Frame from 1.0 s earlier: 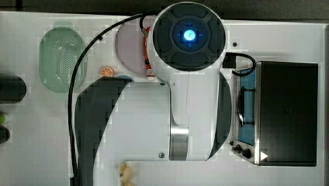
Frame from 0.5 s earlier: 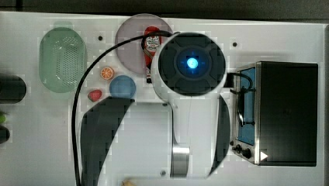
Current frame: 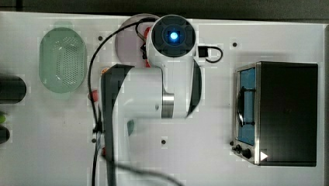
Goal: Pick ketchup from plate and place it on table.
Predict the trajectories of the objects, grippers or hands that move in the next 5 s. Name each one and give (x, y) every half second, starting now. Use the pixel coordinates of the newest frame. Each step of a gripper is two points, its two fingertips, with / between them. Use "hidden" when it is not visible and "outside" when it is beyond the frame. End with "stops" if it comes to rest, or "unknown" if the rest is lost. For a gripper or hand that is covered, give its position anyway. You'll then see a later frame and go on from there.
red ketchup bottle: (151, 52) (151, 52) (151, 52) hidden (151, 52) (152, 51) hidden hidden (169, 84) hidden hidden
gripper: (175, 74)/(153, 56) (170, 66)/(149, 58) (169, 59)/(149, 54) (169, 52)/(148, 49) (166, 49)/(146, 47) (163, 49)/(149, 47) (167, 54)/(152, 52) (178, 53)/(158, 50) (183, 81)/(164, 77) (185, 110)/(170, 105) (187, 109)/(166, 102)

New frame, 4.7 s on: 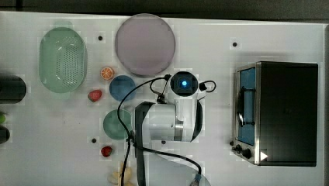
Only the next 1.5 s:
gripper: (185, 112)/(168, 106) (188, 107)/(168, 100) (192, 103)/(171, 87) (203, 98)/(180, 73)

